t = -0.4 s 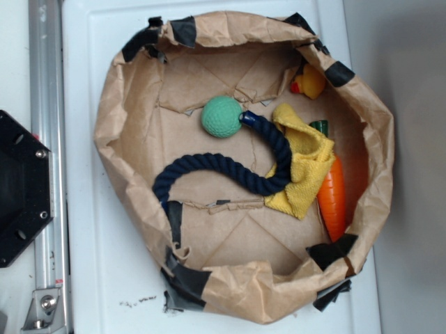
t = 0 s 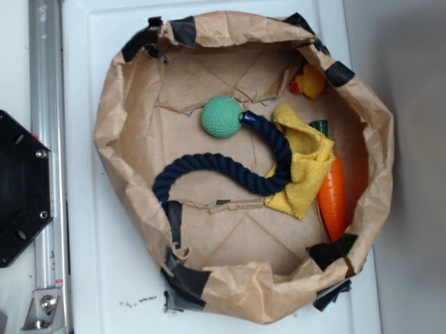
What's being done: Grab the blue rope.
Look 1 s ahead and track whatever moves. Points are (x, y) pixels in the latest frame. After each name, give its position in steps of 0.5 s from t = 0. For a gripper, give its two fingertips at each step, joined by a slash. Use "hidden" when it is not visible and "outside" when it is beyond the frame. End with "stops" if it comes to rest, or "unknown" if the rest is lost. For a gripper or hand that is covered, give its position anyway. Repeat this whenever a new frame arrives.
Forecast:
black robot gripper: outside (181, 194)/(166, 93) (222, 202)/(213, 106)

